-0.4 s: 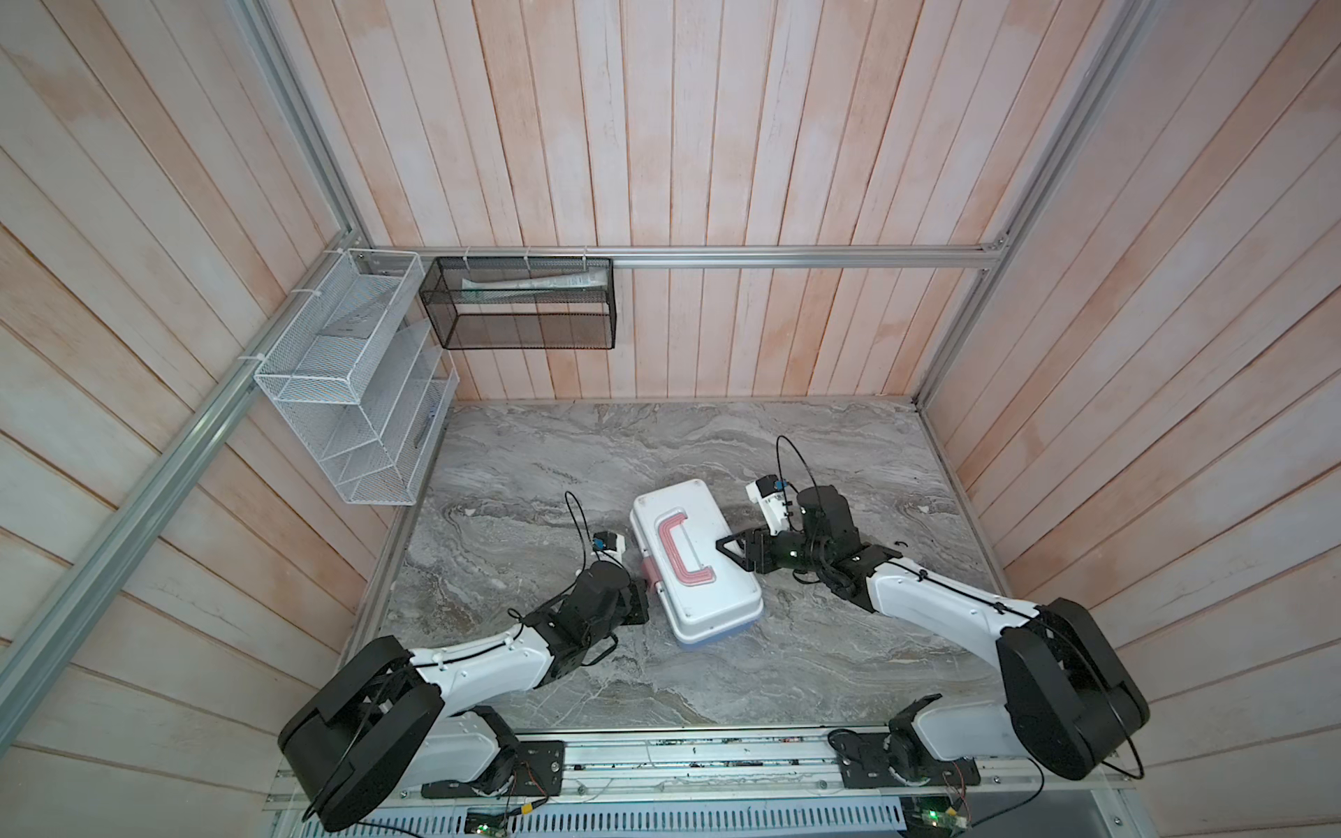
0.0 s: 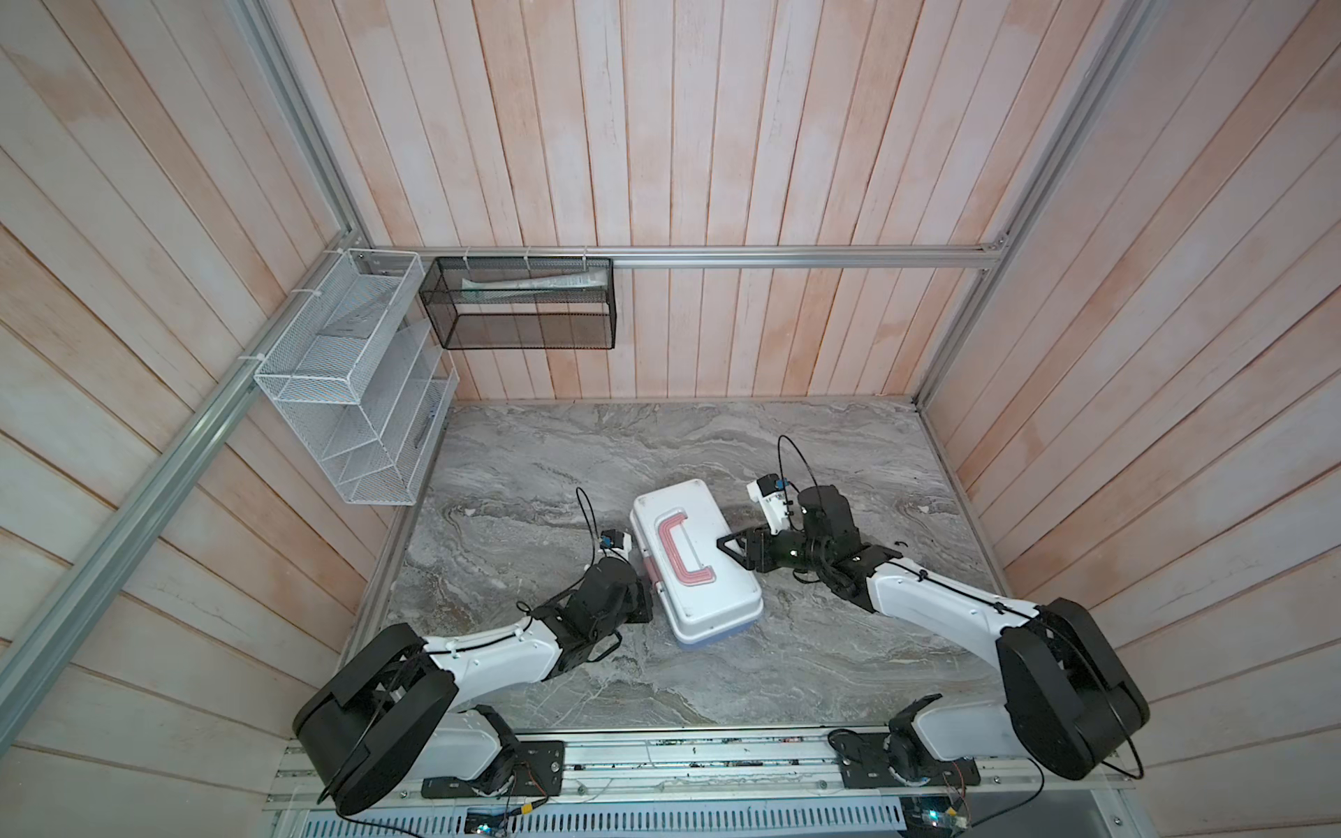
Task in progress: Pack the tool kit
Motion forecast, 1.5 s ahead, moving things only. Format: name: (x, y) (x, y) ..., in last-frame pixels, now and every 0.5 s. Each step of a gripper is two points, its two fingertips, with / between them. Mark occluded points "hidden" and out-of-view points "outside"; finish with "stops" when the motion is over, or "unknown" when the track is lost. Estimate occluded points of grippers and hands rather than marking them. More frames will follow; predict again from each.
left gripper: (650, 580)/(654, 599) (553, 494)/(545, 507) (542, 503)/(532, 517) (536, 507)/(526, 522)
right gripper: (719, 538)/(717, 547) (807, 482)/(805, 492) (852, 501)/(847, 507) (876, 511)/(870, 515)

